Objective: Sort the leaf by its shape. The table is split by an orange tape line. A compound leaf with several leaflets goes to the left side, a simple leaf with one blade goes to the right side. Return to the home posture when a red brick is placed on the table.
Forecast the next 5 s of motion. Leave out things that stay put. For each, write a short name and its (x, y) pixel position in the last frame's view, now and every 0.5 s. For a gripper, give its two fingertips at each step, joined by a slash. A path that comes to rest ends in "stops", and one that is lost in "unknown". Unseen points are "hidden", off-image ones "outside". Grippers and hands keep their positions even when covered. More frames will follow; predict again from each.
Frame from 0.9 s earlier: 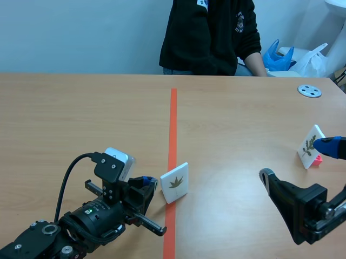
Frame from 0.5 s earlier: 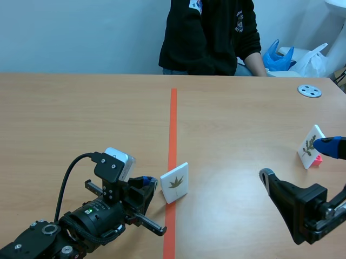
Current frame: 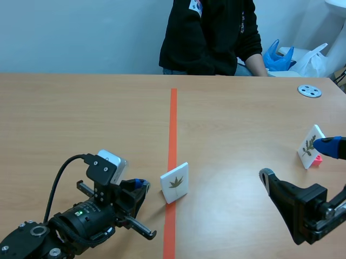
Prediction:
white tile with star-shaped leaf: (175, 182) (175, 182) (175, 182) (175, 182) (175, 182) (175, 182) (175, 182) (175, 182) (124, 154) (73, 125) (51, 124)
robot's left gripper: (147, 184)/(147, 184) (136, 194)/(136, 194) (96, 196)/(96, 196) (29, 179)/(70, 202) (76, 191)/(123, 222) (127, 189)/(165, 216) (160, 173)/(198, 193) (177, 183)/(178, 184) (165, 140)/(165, 141) (63, 109)/(63, 109) (49, 130)/(49, 130)

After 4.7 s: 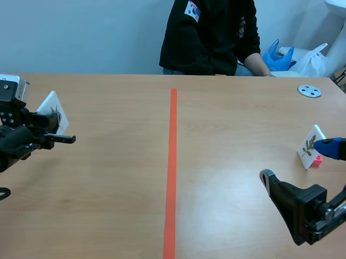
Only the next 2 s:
white tile with star-shaped leaf: (52, 113) (50, 131) (48, 145) stops
robot's left gripper: (54, 117)/(54, 117) (47, 140)/(47, 140) (27, 134)/(66, 132) (38, 93)/(84, 104) (49, 153)/(100, 171)

